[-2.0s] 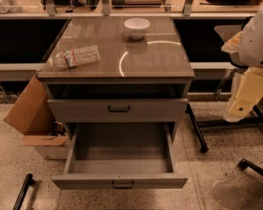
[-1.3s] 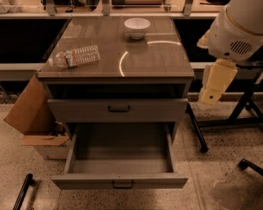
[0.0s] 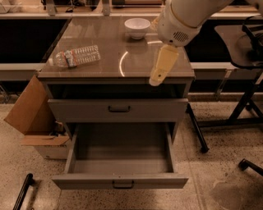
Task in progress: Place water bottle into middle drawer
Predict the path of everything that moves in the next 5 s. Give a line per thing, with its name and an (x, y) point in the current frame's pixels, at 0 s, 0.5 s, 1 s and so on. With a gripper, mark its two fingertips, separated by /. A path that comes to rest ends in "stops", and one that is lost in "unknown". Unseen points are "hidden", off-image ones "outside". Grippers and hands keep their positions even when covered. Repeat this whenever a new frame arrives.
robot gripper with yellow fingers: (154, 84)/(150, 27) (137, 76)/(132, 22) (128, 72)/(121, 20) (123, 71)/(114, 21) (117, 69)/(107, 22) (108, 69)/(96, 26) (98, 70)/(84, 29) (90, 71)/(75, 32) (85, 73)/(70, 39) (80, 72)/(68, 46) (76, 66)/(69, 51)

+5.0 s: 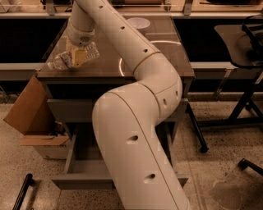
clear plastic water bottle: (75, 57) (79, 48) (81, 42) (89, 50) (92, 59) (99, 78) (108, 106) (109, 113) (111, 124) (115, 139) (120, 148)
robot gripper with yellow fingers: (76, 66)/(69, 51) (80, 57)/(73, 42) (81, 53)/(76, 34) (88, 62)/(85, 42) (91, 71)/(88, 51) (96, 89)/(94, 70) (104, 117)/(103, 98) (104, 124)/(103, 106) (106, 134)/(106, 117) (110, 147)/(110, 132) (114, 156)/(115, 141)

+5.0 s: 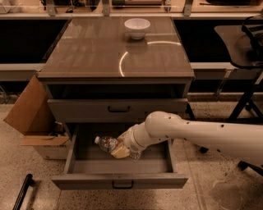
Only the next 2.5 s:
clear plastic water bottle: (120, 148) (122, 152) (125, 154) (127, 154) (134, 159) (139, 164)
robot gripper with yellow fingers: (114, 156)/(115, 141) (117, 159)/(119, 145) (120, 160)/(122, 147) (122, 159)/(124, 146) (122, 162)/(132, 140) (122, 165)/(139, 135)

